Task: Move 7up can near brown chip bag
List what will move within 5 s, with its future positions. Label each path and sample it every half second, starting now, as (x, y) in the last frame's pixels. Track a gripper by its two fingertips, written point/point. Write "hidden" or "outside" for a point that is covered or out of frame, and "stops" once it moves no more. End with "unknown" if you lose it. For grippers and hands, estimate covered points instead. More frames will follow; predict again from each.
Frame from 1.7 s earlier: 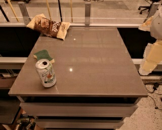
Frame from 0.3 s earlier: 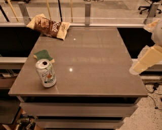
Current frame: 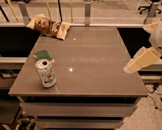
white gripper with yellow fingers: (126, 70)/(144, 27) (119, 67)/(139, 28) (113, 63)/(133, 26) (109, 63)/(126, 24) (108, 62)/(124, 23) (104, 64)/(120, 26) (97, 68)/(113, 31) (90, 71)/(104, 36) (85, 74)/(98, 38) (80, 76)/(94, 41) (74, 76)/(89, 44)

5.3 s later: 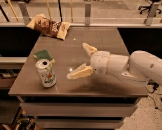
7up can: (46, 73) (46, 73) (46, 73) (46, 73) (46, 73) (46, 72) (46, 67) (45, 67) hidden hidden hidden
white gripper with yellow fingers: (69, 76)/(84, 44) (61, 79)/(78, 47) (53, 82)/(73, 51) (48, 84)/(69, 53) (46, 85)/(66, 53) (45, 79)/(59, 57) (47, 72)/(53, 61) (47, 71)/(52, 62) (48, 67)/(49, 66) (47, 67)/(48, 66) (43, 77)/(53, 59)

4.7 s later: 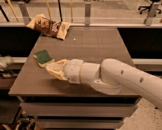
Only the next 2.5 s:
white gripper with yellow fingers: (46, 68)/(47, 66) (42, 82)/(56, 56) (42, 83)/(60, 48) (47, 74)/(66, 40) (58, 61)/(80, 28) (70, 47)/(94, 16)

